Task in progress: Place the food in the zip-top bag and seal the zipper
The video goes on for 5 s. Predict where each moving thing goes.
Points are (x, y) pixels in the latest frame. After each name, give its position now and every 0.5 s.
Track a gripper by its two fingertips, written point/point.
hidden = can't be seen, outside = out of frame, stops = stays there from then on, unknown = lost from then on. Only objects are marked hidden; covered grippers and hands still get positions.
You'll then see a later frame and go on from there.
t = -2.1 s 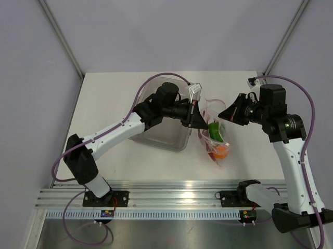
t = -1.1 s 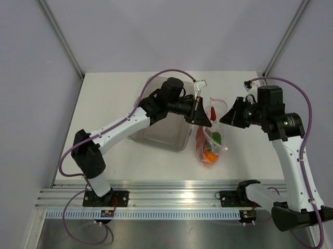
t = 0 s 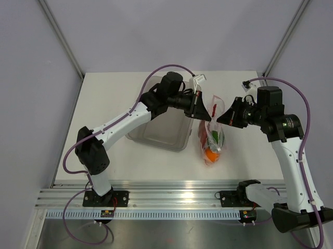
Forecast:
green toy pepper: (214, 140) (214, 140) (216, 140) (214, 142) (213, 144) (210, 145) (211, 146) (210, 146) (210, 146) (212, 144) (214, 143)
orange toy fruit: (212, 154) (208, 155) (208, 153) (205, 155) (204, 156) (201, 157) (201, 158) (200, 158) (201, 158) (203, 157) (206, 156)
robot's left gripper: (211, 119)/(211, 119) (216, 117)/(216, 117) (216, 118)/(216, 118) (215, 119)/(215, 119) (214, 118)/(214, 118) (213, 118)/(213, 118) (213, 119)/(213, 119) (214, 115)/(215, 116) (191, 116)/(199, 125) (200, 134)/(213, 150) (202, 125)/(218, 135)
robot's right gripper: (218, 120)/(218, 120) (216, 120)/(216, 120) (219, 118)/(222, 118) (220, 110)/(232, 112) (224, 110)/(237, 113) (227, 112)/(240, 114) (231, 110)/(245, 112) (231, 118)/(231, 118) (229, 115)/(229, 115) stops

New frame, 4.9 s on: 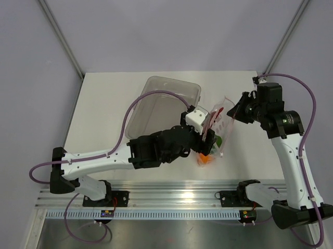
red toy lobster: (211, 128) (211, 128) (211, 128) (211, 128) (213, 128) (216, 127) (219, 127) (221, 131) (223, 133) (221, 131) (221, 131)
orange toy fruit: (206, 156) (206, 156) (206, 156) (206, 156) (208, 157) (206, 154) (202, 151) (197, 148) (197, 148) (197, 146) (197, 144)
robot's left gripper: (201, 127)/(216, 138) (210, 135)/(222, 142) (200, 139)/(212, 145) (200, 135)/(214, 141) (212, 142)/(213, 142) (208, 126)/(208, 126) (211, 127)/(211, 127) (206, 124)/(206, 124) (208, 124)/(208, 124) (204, 115)/(206, 125) (185, 127)/(189, 134)
robot's right gripper: (229, 113)/(229, 113) (229, 114)/(229, 114) (229, 115)/(229, 115) (230, 115)/(230, 115) (230, 115)/(230, 115) (228, 117)/(240, 120) (233, 107)/(248, 104) (220, 117)/(231, 108) (219, 117)/(221, 115) (219, 115)/(219, 115) (219, 111)/(219, 111)

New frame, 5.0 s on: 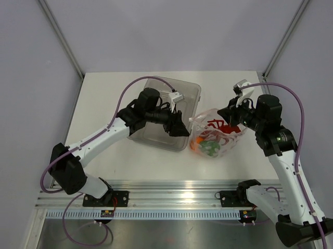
clear zip-top bag: (215, 133) (215, 133) (216, 133) (216, 132) (216, 132) (217, 133) (217, 136) (217, 138) (217, 139) (217, 140) (216, 142)
red toy lobster: (221, 131) (221, 130) (221, 132) (221, 132) (221, 131) (221, 132) (221, 134) (221, 136) (221, 138) (220, 139) (218, 142)
green toy pepper: (210, 148) (208, 147) (207, 146) (207, 146) (207, 146) (206, 146) (205, 147) (205, 148) (203, 149) stops
robot's left gripper: (186, 128)/(190, 134) (197, 126)/(199, 128) (195, 121)/(198, 123) (195, 119)/(198, 123) (196, 120)/(196, 120) (196, 121)/(196, 121) (196, 122)/(196, 122) (195, 123)/(195, 123) (195, 123)/(195, 123) (195, 122)/(195, 124) (195, 120)/(195, 120)
robot's right gripper: (219, 111)/(219, 111) (218, 111)/(218, 111) (218, 112)/(218, 112) (218, 112)/(218, 112) (218, 112)/(218, 112) (210, 112)/(216, 105) (194, 118)/(198, 110) (193, 115)/(196, 111) (192, 116)/(195, 111) (192, 113)/(192, 113) (193, 113)/(193, 113)

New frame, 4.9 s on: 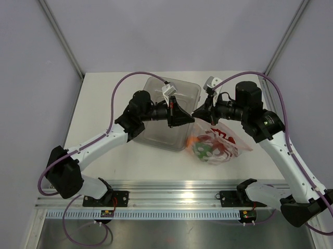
clear zip-top bag: (216, 142) (214, 145) (213, 149) (211, 152) (208, 153) (207, 154) (208, 155) (207, 155) (206, 151) (203, 137) (200, 124)
red toy lobster: (219, 142) (217, 145) (219, 151) (217, 153) (215, 154) (214, 155) (214, 156) (214, 156) (212, 153) (210, 141) (207, 128)
green toy pepper: (202, 150) (201, 153) (199, 155) (197, 155) (196, 155) (196, 155) (196, 155) (195, 154) (195, 152) (196, 145) (198, 138)
orange toy fruit: (193, 143) (193, 144) (193, 144) (193, 144) (194, 144) (195, 143) (195, 143) (195, 142) (195, 140) (195, 135) (195, 129)
robot's left gripper: (195, 120)/(195, 120) (195, 119)/(195, 119) (194, 116)/(194, 116) (196, 120)/(196, 128) (198, 127)/(197, 133) (200, 127)/(199, 129) (199, 130)/(198, 133) (198, 131)/(198, 131) (199, 125)/(199, 125) (192, 108)/(192, 108) (182, 93)/(182, 93)
robot's right gripper: (193, 113)/(193, 113) (194, 114)/(194, 114) (200, 122)/(200, 122) (200, 123)/(200, 123) (199, 124)/(199, 124) (198, 125)/(198, 125) (198, 125)/(198, 125) (198, 125)/(198, 125) (202, 125)/(202, 125) (209, 128)/(209, 128) (215, 132)/(215, 132)

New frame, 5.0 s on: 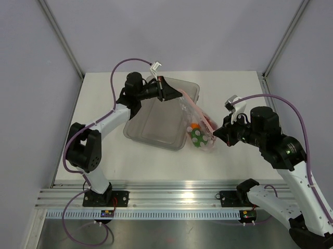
clear zip-top bag: (199, 123) (207, 118) (220, 102) (218, 136) (208, 143) (208, 143) (208, 143) (208, 143) (208, 143) (208, 143) (209, 134)
red toy lobster: (207, 127) (213, 122) (227, 109) (219, 140) (215, 144) (215, 144) (215, 144) (215, 144) (215, 144) (215, 144) (213, 140)
green toy pepper: (198, 137) (203, 134) (214, 119) (217, 127) (211, 129) stops
orange toy fruit: (195, 128) (195, 127) (206, 111) (224, 120) stops
robot's left gripper: (182, 93)/(182, 93) (187, 90)/(187, 90) (210, 69)/(210, 69) (181, 64)/(184, 61) (171, 67)/(178, 68) (155, 104)/(168, 106) (140, 113)/(156, 113) (139, 116)/(155, 115) (140, 117)/(156, 116) (144, 119)/(160, 118) (157, 137)/(172, 140)
robot's right gripper: (215, 132)/(215, 132) (225, 125)/(225, 125) (248, 104)/(248, 104) (219, 118)/(232, 112) (217, 120)/(230, 115) (204, 135)/(214, 131) (190, 156)/(201, 151) (188, 163)/(196, 160) (193, 160)/(199, 158) (194, 157)/(194, 157) (197, 144)/(197, 144)

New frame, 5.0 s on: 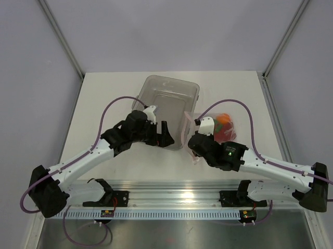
clear zip-top bag: (209, 133) (208, 133) (207, 134) (211, 120) (207, 111) (204, 107) (204, 108) (207, 111) (210, 119) (212, 127) (214, 135)
red toy lobster: (213, 140) (212, 140) (211, 140) (211, 131) (210, 121) (209, 116) (208, 116) (213, 117) (216, 128) (219, 134) (221, 139)
green toy pepper: (214, 128) (213, 128) (215, 128) (212, 124) (206, 121) (203, 120) (202, 120) (205, 123) (207, 136) (209, 142) (210, 147)
orange toy fruit: (223, 120) (221, 121) (221, 122) (217, 118) (206, 113) (200, 111) (199, 111) (200, 116) (202, 129) (202, 136) (203, 141)
robot's left gripper: (160, 139)/(174, 141) (167, 144)/(180, 145) (187, 135)/(188, 135) (202, 116)/(202, 116) (206, 102)/(206, 102) (205, 99)/(205, 99) (204, 99)/(204, 99) (196, 102)/(207, 100) (193, 100)/(198, 112) (207, 105)/(207, 119) (223, 121)/(221, 128)
robot's right gripper: (197, 143)/(197, 143) (195, 143)/(195, 143) (198, 144)/(200, 143) (202, 138)/(216, 134) (203, 142)/(217, 137) (210, 136)/(219, 134) (214, 129)/(214, 129) (220, 120)/(220, 120) (225, 120)/(225, 120) (230, 124)/(230, 124) (230, 126)/(230, 126)

